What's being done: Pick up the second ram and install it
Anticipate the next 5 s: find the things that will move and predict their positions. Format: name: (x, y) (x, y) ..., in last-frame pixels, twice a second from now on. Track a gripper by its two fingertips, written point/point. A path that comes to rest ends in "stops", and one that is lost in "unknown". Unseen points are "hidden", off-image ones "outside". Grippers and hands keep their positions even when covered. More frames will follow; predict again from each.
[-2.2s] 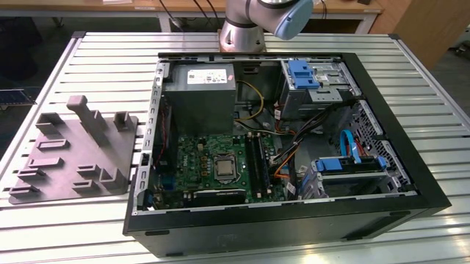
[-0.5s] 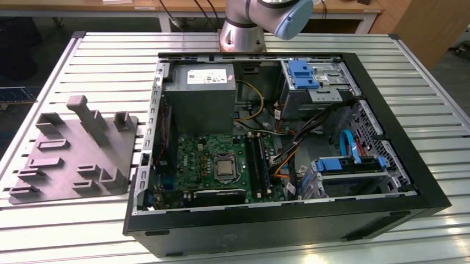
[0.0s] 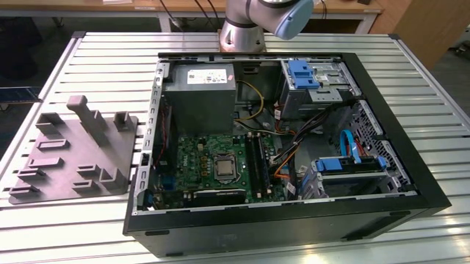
blue RAM stick: (18, 95) (21, 95) (23, 95) (26, 95) (28, 95) (30, 95) (33, 95) (35, 95) (37, 95) (39, 95) (41, 95)
gripper: outside outside outside outside outside (2, 104)/(1, 105) (7, 104)/(7, 104) (14, 103)/(13, 104) (17, 103)/(17, 104) (20, 103)/(20, 104) (25, 103)/(24, 104)

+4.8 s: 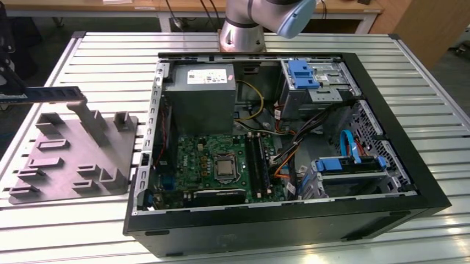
blue RAM stick: (40, 95) (43, 95) (46, 95) (48, 95) (51, 95) (53, 95) (57, 94) (63, 94) (71, 94) (79, 94) (87, 93)
gripper: (23, 103)/(22, 104) (28, 103)/(28, 103) (34, 102)/(33, 103) (39, 102)/(39, 103) (44, 102)/(44, 103) (49, 102)/(49, 102) (53, 102)/(52, 102) (58, 101)/(58, 102) (67, 101)/(66, 102) (75, 101)/(74, 101) (82, 100)/(82, 101)

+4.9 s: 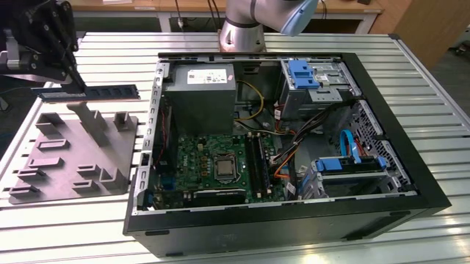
blue RAM stick: (85, 93) (96, 93) (106, 93) (116, 92) (126, 92) (135, 92) (144, 92) (153, 92) (159, 92) (165, 91) (170, 91)
gripper: (81, 100)/(80, 101) (91, 100)/(90, 101) (101, 99)/(101, 100) (111, 99)/(111, 100) (120, 99)/(120, 99) (130, 98)/(130, 99) (139, 98)/(139, 99) (146, 97)/(146, 98) (153, 97)/(153, 98) (159, 97)/(159, 98) (164, 97)/(164, 97)

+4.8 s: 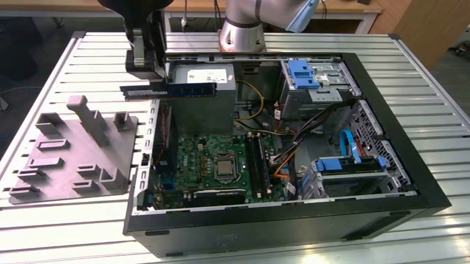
blue RAM stick: (169, 91) (172, 91) (176, 91) (179, 91) (184, 91) (191, 90) (200, 90) (209, 90) (218, 92) (227, 94) (232, 95)
gripper: (162, 97)/(162, 97) (166, 97)/(166, 97) (169, 96)/(169, 97) (173, 96)/(173, 97) (177, 96)/(177, 97) (183, 96)/(183, 97) (192, 95)/(192, 96) (203, 95)/(203, 96) (210, 95)/(210, 96) (220, 96)/(220, 96) (225, 99)/(225, 100)

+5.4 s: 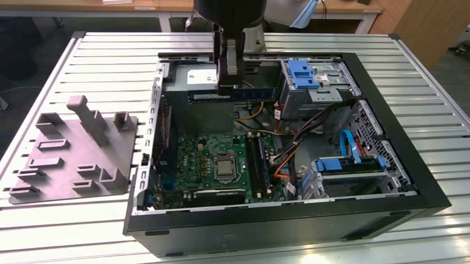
blue RAM stick: (233, 95) (233, 97) (232, 101) (232, 105) (231, 109) (231, 112) (230, 114) (230, 118) (230, 120) (230, 122) (230, 124)
gripper: (225, 99)/(225, 100) (225, 101)/(225, 102) (225, 105)/(225, 106) (225, 109)/(225, 110) (225, 112)/(225, 113) (225, 115)/(225, 116) (225, 118)/(226, 119) (226, 122)/(226, 122) (226, 125)/(226, 126) (226, 128)/(226, 128) (226, 130)/(226, 130)

